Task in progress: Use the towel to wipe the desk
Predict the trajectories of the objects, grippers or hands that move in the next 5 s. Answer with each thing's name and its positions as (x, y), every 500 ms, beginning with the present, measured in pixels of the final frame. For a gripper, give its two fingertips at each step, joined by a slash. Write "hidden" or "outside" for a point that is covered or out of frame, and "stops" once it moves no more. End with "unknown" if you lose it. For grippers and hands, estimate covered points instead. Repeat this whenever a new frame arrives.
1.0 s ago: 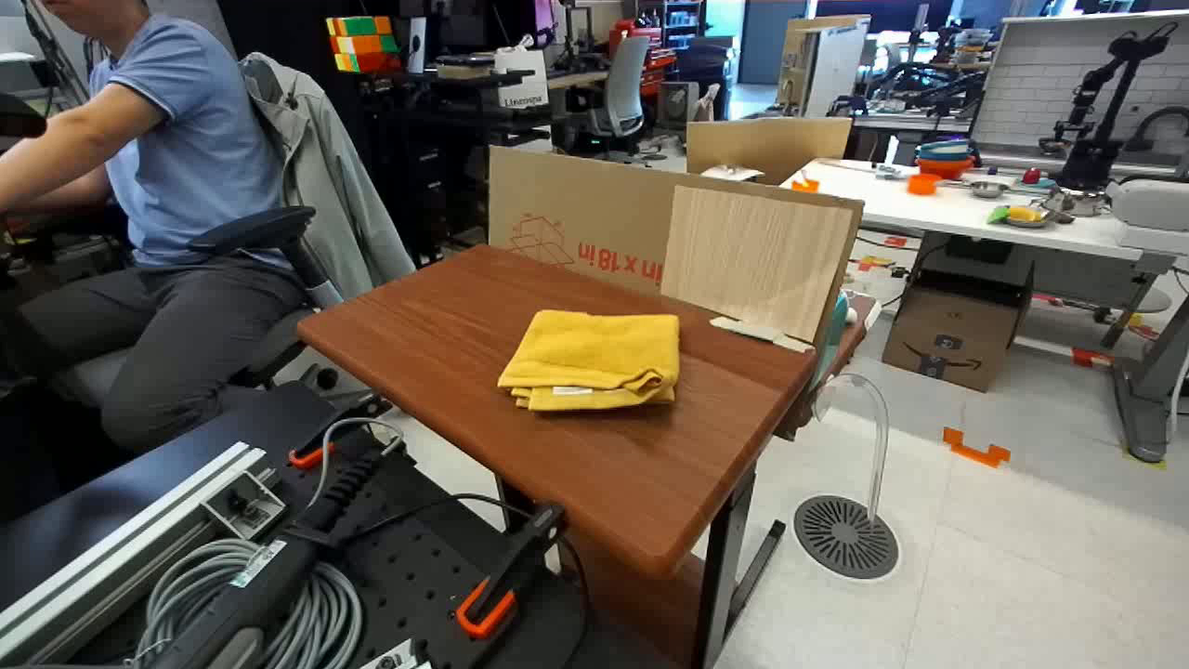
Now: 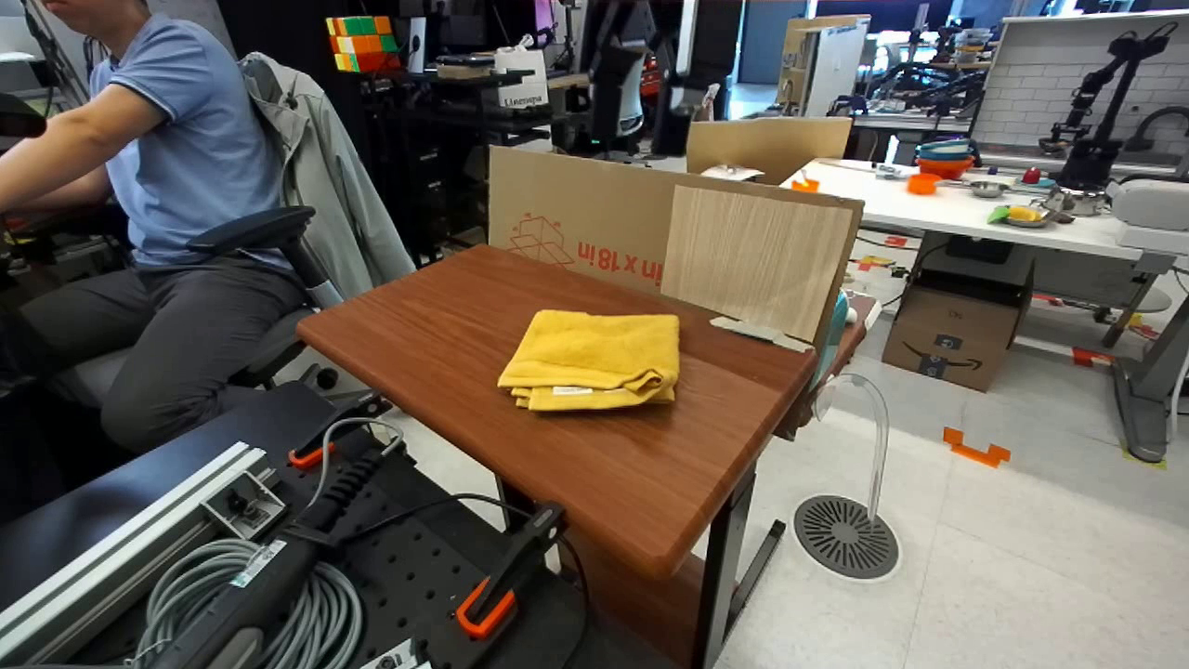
yellow folded towel: (593, 359) (593, 359) (593, 359) (593, 359) (599, 359) (656, 387) (674, 400) (598, 387) (487, 374) (462, 365) (437, 357)
gripper: (671, 159)/(611, 145) (682, 200)/(632, 185) (652, 231)/(617, 195) (639, 330)/(611, 282) (627, 361)/(601, 314) (694, 398)/(670, 343) (709, 419)/(684, 361) (632, 403)/(595, 361) (522, 379)/(478, 352) (447, 351)/(400, 332) (472, 355)/(430, 328)

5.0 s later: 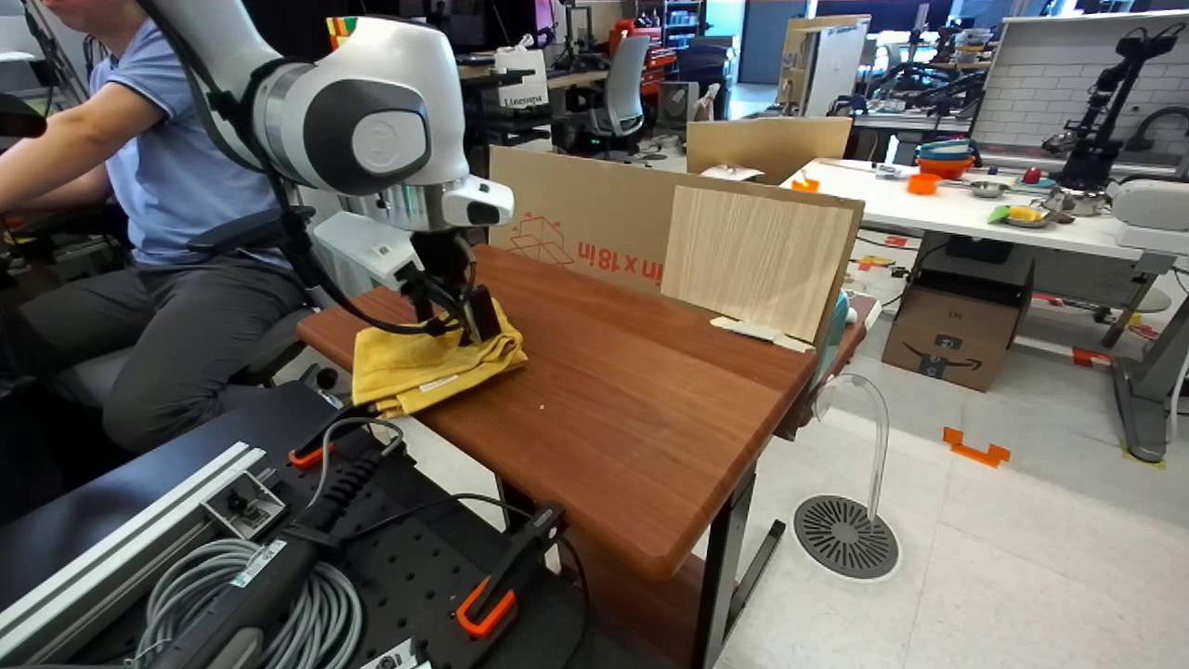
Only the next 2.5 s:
yellow folded towel: (437, 357) (473, 316) (440, 294) (473, 275) (529, 295) (592, 325)
gripper: (472, 355)/(430, 328) (505, 319)/(472, 283) (469, 298)/(436, 265) (498, 274)/(468, 240) (563, 292)/(540, 253) (640, 335)/(627, 284)

